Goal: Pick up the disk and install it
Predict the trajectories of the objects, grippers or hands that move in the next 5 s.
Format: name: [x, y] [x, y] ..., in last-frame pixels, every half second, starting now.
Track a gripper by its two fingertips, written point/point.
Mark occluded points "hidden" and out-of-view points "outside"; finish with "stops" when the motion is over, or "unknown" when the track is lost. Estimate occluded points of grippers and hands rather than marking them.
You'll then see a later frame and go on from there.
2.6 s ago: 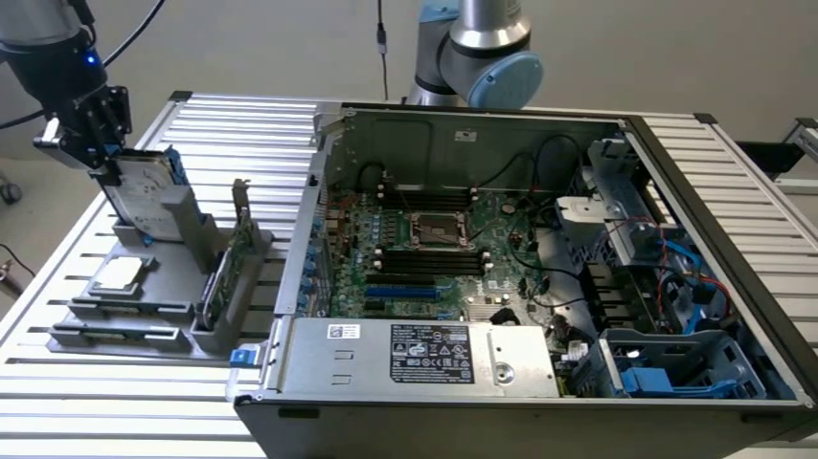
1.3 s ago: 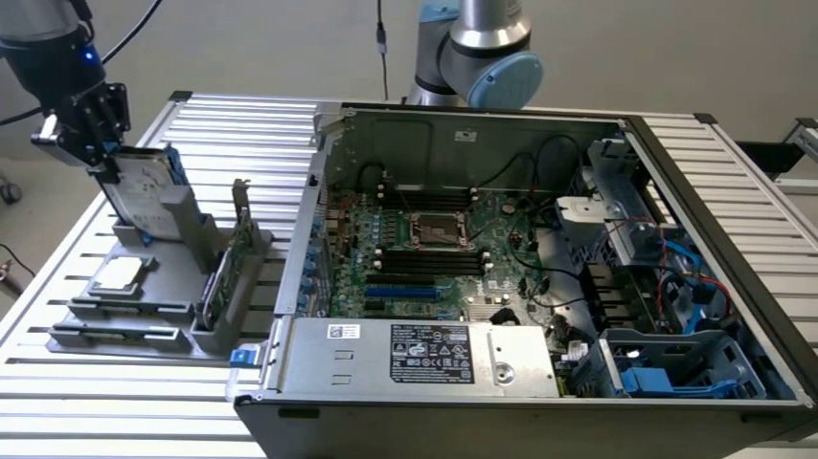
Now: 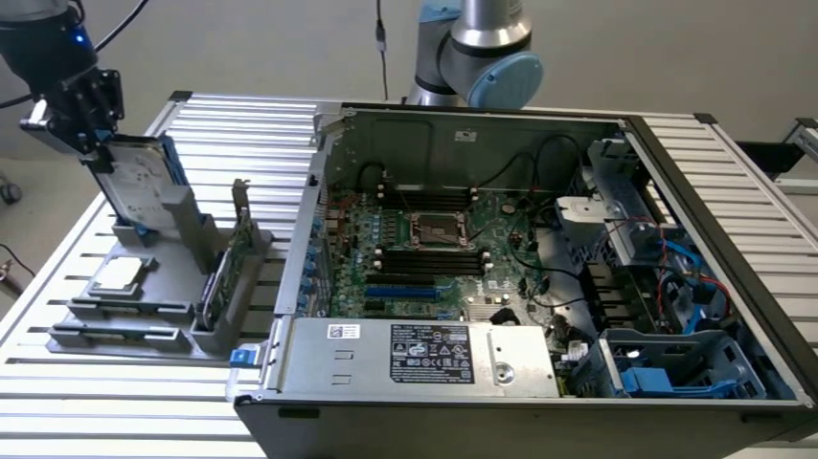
hard drive in blue caddy: [143, 186] [138, 178] [133, 170] [128, 162] [123, 152] [116, 140] [120, 133] [133, 129] [153, 124] [172, 116] [191, 105]
gripper: [119, 164]/[109, 175] [115, 158]/[105, 169] [111, 150]/[100, 161] [104, 140]/[93, 151] [94, 129]/[82, 140] [86, 117]/[73, 128] [86, 107]/[73, 118] [105, 105]/[93, 116] [125, 100]/[113, 112] [141, 89]/[130, 100] [158, 77]/[147, 88]

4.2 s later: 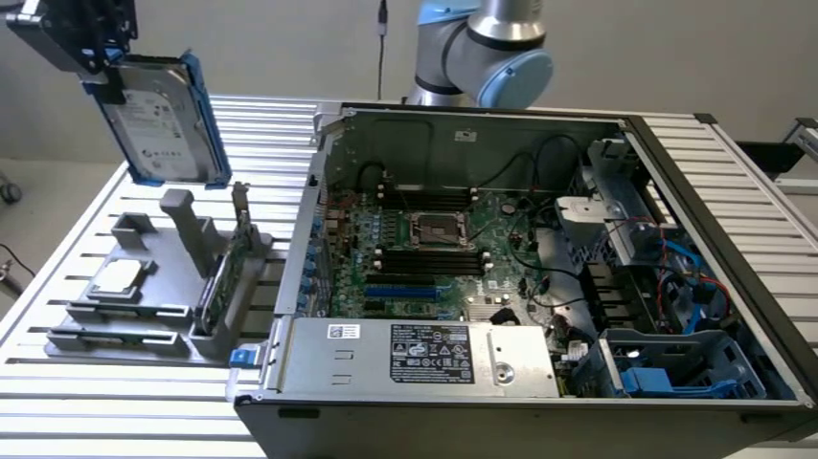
hard drive in blue caddy: [161, 122] [180, 112] [198, 101] [216, 91] [235, 83] [255, 81] [274, 80] [296, 81] [325, 83] [349, 87] [372, 92]
gripper: [132, 96]/[121, 107] [148, 84]/[137, 95] [164, 72]/[154, 84] [181, 62]/[171, 73] [199, 52]/[190, 64] [219, 47]/[210, 59] [240, 47]/[232, 59] [262, 48]/[255, 60] [286, 50]/[280, 62] [310, 52]/[305, 65] [333, 58]/[329, 71]

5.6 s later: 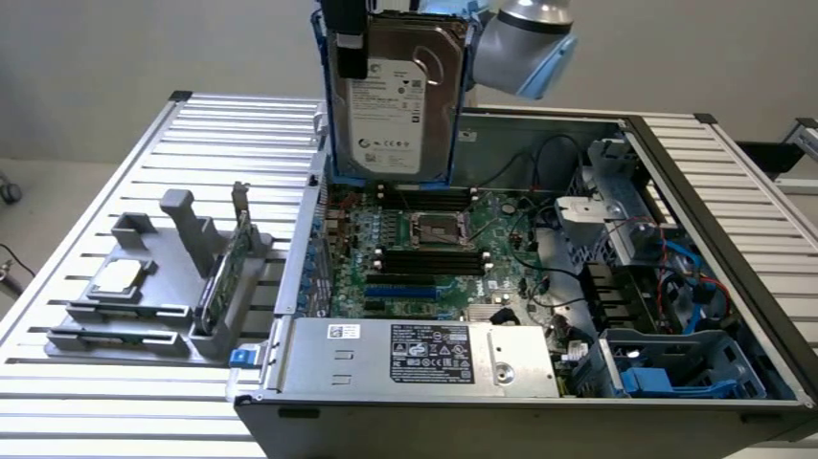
hard drive in blue caddy: [395, 101] [412, 111] [428, 119] [445, 127] [465, 136] [490, 147] [516, 159] [542, 171] [573, 183] [606, 195] [641, 208]
gripper: [355, 66]/[351, 80] [370, 73]/[367, 88] [385, 81]/[383, 96] [401, 90]/[400, 106] [419, 99]/[418, 116] [438, 108]/[439, 126] [464, 119]/[466, 138] [491, 130]/[495, 150] [521, 141]/[527, 163] [552, 153]/[560, 176] [589, 165]/[600, 188]

